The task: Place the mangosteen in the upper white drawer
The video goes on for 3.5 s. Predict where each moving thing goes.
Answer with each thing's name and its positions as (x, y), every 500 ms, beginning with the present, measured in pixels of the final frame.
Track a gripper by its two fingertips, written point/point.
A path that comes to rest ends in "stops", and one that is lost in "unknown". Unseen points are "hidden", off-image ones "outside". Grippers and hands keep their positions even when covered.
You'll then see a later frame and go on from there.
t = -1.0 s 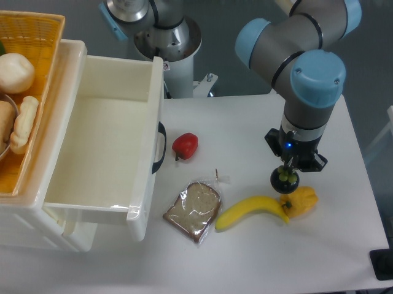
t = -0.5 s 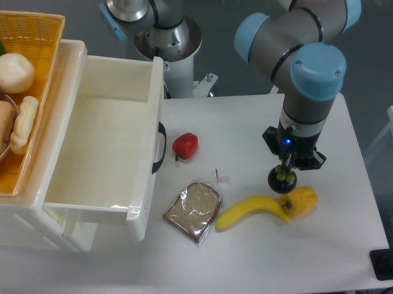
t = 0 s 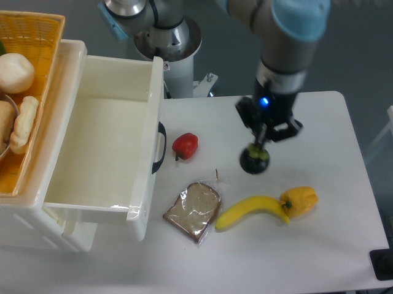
dark mangosteen with green stem: (254, 159) (192, 125) (123, 122) (104, 148) (122, 158) (131, 154) stops
gripper: (260, 146)/(260, 146) (197, 97)/(197, 97) (125, 104)/(125, 104) (107, 135)/(107, 135) (111, 153)/(95, 140) (119, 147)/(87, 121) (197, 135)/(160, 112) (289, 146)/(256, 125)

